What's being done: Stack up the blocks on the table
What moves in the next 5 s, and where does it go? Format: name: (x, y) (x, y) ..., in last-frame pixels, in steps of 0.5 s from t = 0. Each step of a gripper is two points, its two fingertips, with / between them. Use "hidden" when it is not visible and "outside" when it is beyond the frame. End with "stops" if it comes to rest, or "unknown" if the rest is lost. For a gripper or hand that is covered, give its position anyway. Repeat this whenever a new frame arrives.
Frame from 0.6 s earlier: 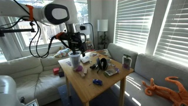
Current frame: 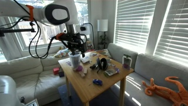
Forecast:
light wooden block: (82, 74) (82, 74) (82, 74) (82, 74) (82, 74) (81, 74) (81, 74) (82, 68) (84, 66) (84, 69) (84, 70)
gripper: (84, 57)/(75, 55) (83, 68)/(72, 65) (83, 70)/(71, 68) (86, 73)/(74, 73) (88, 74)/(76, 77) (84, 76)/(78, 78) (82, 76)/(79, 77) (83, 67)/(79, 67) (86, 69)/(83, 69) (86, 73)/(83, 73) (87, 73)/(84, 73)

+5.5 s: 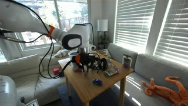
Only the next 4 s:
gripper: (88, 72)/(85, 72) (87, 72)/(84, 72) (86, 72)/(83, 72) (87, 72)/(84, 72) (87, 72)/(84, 72) (87, 72)/(83, 72) (87, 72)/(83, 72) (87, 72)/(83, 72) (89, 68)/(79, 69)

